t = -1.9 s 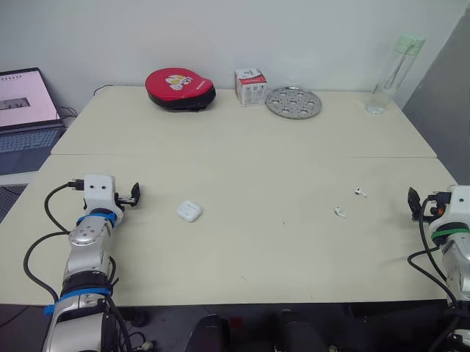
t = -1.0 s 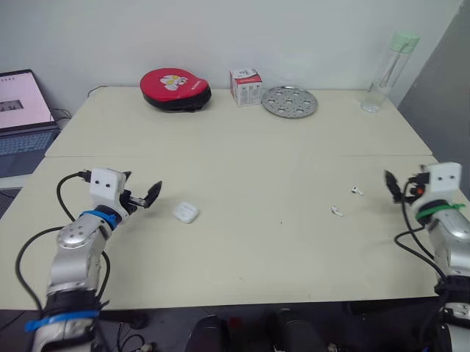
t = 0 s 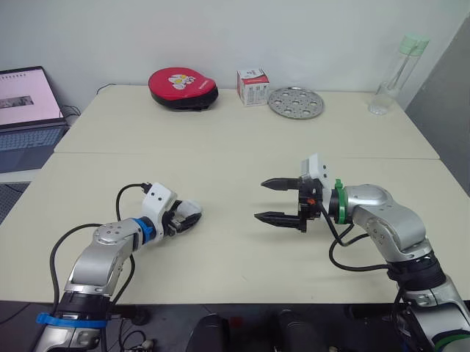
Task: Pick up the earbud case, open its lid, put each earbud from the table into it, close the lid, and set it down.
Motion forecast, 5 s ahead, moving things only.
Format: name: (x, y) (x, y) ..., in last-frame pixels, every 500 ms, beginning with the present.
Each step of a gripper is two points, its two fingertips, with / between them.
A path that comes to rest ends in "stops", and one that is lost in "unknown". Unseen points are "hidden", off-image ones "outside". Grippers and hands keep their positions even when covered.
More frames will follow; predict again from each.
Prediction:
white earbud case: (189, 210) (231, 154) (246, 161) (252, 164) (261, 169) (263, 175) (254, 182) (255, 182) (254, 183) (248, 177) (248, 177)
left gripper: (184, 202)/(201, 214) (229, 140)/(241, 164) (248, 146)/(250, 175) (256, 148)/(254, 178) (251, 159)/(251, 185) (248, 168)/(250, 190) (251, 167)/(252, 188) (253, 176)/(253, 188) (252, 177)/(253, 189) (247, 174)/(249, 184) (246, 176)/(249, 186)
right gripper: (254, 215)/(261, 184) (253, 181)/(267, 163) (243, 179)/(256, 163) (241, 173)/(252, 164) (251, 176)/(262, 166) (257, 182)/(265, 170) (250, 188)/(257, 176) (250, 188)/(258, 176) (250, 190)/(258, 177) (261, 182)/(275, 160) (258, 178)/(275, 154)

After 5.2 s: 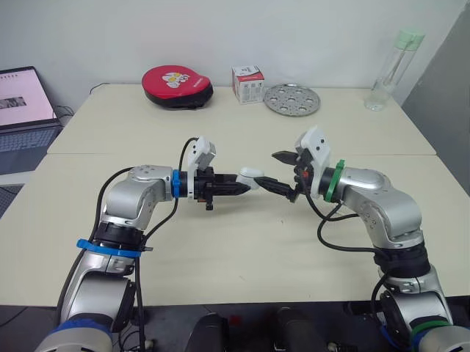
white earbud case: (250, 178) (249, 158) (251, 151) (248, 146) (250, 153) (249, 158) (248, 159) (252, 153) (258, 145) (263, 137) (265, 135)
white earbud: (339, 210) (342, 212) (338, 211) (341, 212) (406, 239) (429, 252) (425, 250) (379, 216) (324, 176) (268, 136) (259, 131)
left gripper: (247, 178)/(250, 188) (247, 160)/(252, 169) (249, 155)/(255, 162) (246, 150)/(254, 157) (249, 157)/(256, 164) (248, 162)/(255, 169) (246, 163)/(254, 170) (251, 157)/(258, 163) (256, 149)/(264, 155) (262, 140)/(270, 147) (263, 139)/(271, 146)
right gripper: (253, 178)/(271, 155) (294, 188)/(313, 169) (326, 213)/(340, 195) (332, 214)/(337, 207) (401, 244)/(402, 234) (427, 257)/(427, 247) (423, 256)/(422, 245) (377, 219)/(376, 210) (321, 175)/(321, 167) (265, 130)/(265, 124) (256, 126)/(257, 121)

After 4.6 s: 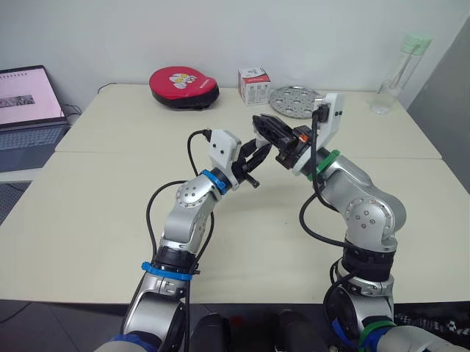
white earbud case: (264, 135) (265, 135) (264, 136) (261, 137) (254, 140) (254, 141) (252, 142) (248, 148) (243, 154) (242, 155) (247, 155)
white earbud: (257, 128) (259, 132) (258, 135) (255, 138) (251, 142) (251, 143) (249, 144) (245, 150) (241, 157) (240, 158) (245, 158)
white earbud: hidden hidden hidden (362, 193) (361, 192) (359, 191) (363, 193) (392, 219) (428, 255) (425, 255) (350, 180)
left gripper: (263, 139)/(271, 145) (263, 140)/(271, 147) (262, 141)/(269, 148) (258, 142)/(266, 149) (252, 145)/(260, 151) (252, 146)/(260, 153) (250, 147)/(258, 154) (246, 153)/(254, 159) (242, 159)/(250, 165) (240, 160)/(249, 166) (246, 160)/(254, 166)
right gripper: (253, 121)/(254, 116) (256, 127)/(258, 122) (255, 131)/(257, 127) (269, 132)/(273, 128) (342, 143)/(354, 136) (354, 192)/(362, 184) (357, 195)/(362, 190) (388, 223)/(391, 215) (427, 260)/(427, 250) (423, 259)/(424, 250) (346, 182)/(350, 175)

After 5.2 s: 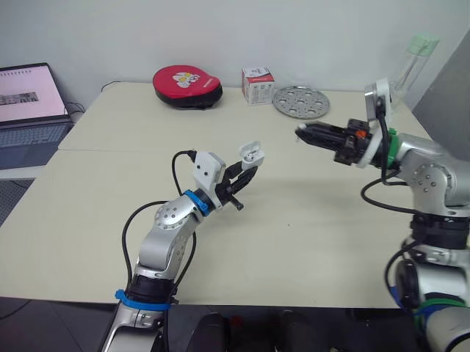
white earbud case: (251, 155) (263, 150) (269, 149) (269, 151) (269, 152) (269, 152) (268, 152) (270, 153) (261, 153) (219, 152) (200, 150)
white earbud: (249, 158) (260, 152) (265, 150) (266, 152) (265, 153) (265, 153) (265, 153) (266, 154) (258, 155) (216, 154) (198, 152)
white earbud: (301, 131) (288, 134) (281, 141) (281, 146) (281, 147) (281, 147) (279, 147) (276, 198) (273, 179) (269, 173) (267, 170)
left gripper: (250, 160)/(258, 166) (262, 155)/(269, 162) (268, 154)/(275, 162) (267, 155)/(275, 164) (267, 157)/(275, 165) (267, 157)/(275, 165) (267, 157)/(274, 165) (268, 158)/(276, 166) (259, 158)/(267, 165) (217, 157)/(226, 162) (199, 155)/(208, 160)
right gripper: (295, 132)/(301, 125) (282, 135)/(287, 129) (274, 142)/(280, 135) (271, 155)/(283, 139) (276, 160)/(288, 145) (286, 153)/(290, 148) (284, 150)/(287, 148) (281, 151)/(283, 148) (282, 153)/(287, 149) (281, 162)/(298, 152) (266, 170)/(288, 157)

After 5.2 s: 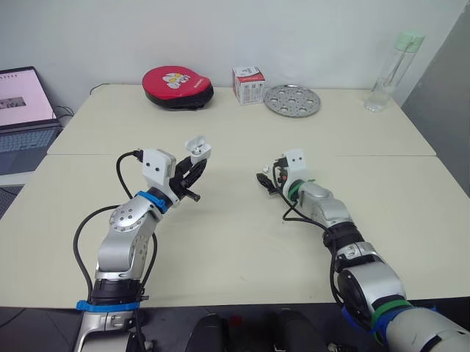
white earbud case: (198, 150) (198, 149) (198, 147) (201, 154) (204, 156) (208, 157) stops
white earbud: (197, 151) (196, 150) (197, 149) (199, 155) (203, 157) (206, 159) stops
white earbud: (266, 169) (263, 170) (263, 169) (304, 169) (328, 191) (353, 213) (373, 231) (374, 232) (375, 232) (382, 234) (383, 234)
left gripper: (198, 155)/(206, 159) (197, 154)/(206, 158) (198, 153)/(207, 157) (200, 159)/(209, 164) (203, 160)/(212, 165) (207, 162)/(216, 167) stops
right gripper: (257, 174)/(278, 161) (255, 171)/(266, 161) (258, 169)/(264, 164) (302, 174)/(307, 167) (324, 185)/(332, 177) (347, 195)/(357, 187) (364, 208)/(373, 201) (366, 220)/(368, 217) (372, 226)/(374, 223) (381, 231)/(383, 228) (390, 218)/(392, 215)

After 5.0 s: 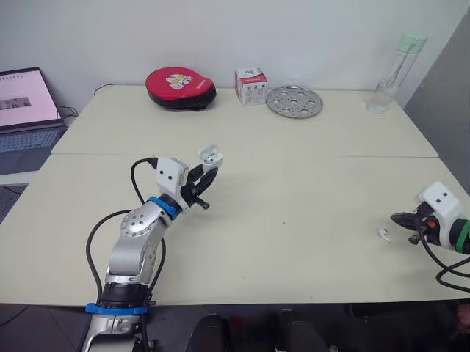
white earbud case: (211, 158) (211, 159) (212, 160) (213, 160) (215, 163) (218, 169) (224, 168) (230, 167) (239, 162) (264, 140) (270, 137)
white earbud: (209, 161) (209, 161) (210, 162) (210, 162) (213, 165) (216, 171) (222, 170) (227, 169) (236, 164) (261, 142) (267, 138)
white earbud: (383, 234) (383, 234) (377, 235) (376, 238) (376, 238) (373, 232) (346, 197) (319, 161) (294, 131) (275, 122) (279, 126)
left gripper: (209, 163)/(218, 168) (209, 164)/(218, 169) (211, 164)/(220, 169) (211, 165)/(220, 170) (213, 167)/(222, 172) (217, 173)/(225, 178) (222, 172)/(230, 177) (228, 171)/(236, 177) (237, 166)/(245, 172) (263, 144)/(271, 152) (269, 141)/(277, 149)
right gripper: (390, 218)/(392, 215) (392, 223)/(394, 220) (382, 235)/(384, 232) (382, 232)/(386, 228) (376, 226)/(390, 217) (356, 225)/(366, 220) (333, 193)/(341, 188) (311, 161)/(317, 155) (288, 133)/(294, 127) (269, 124)/(275, 116) (273, 127)/(279, 120)

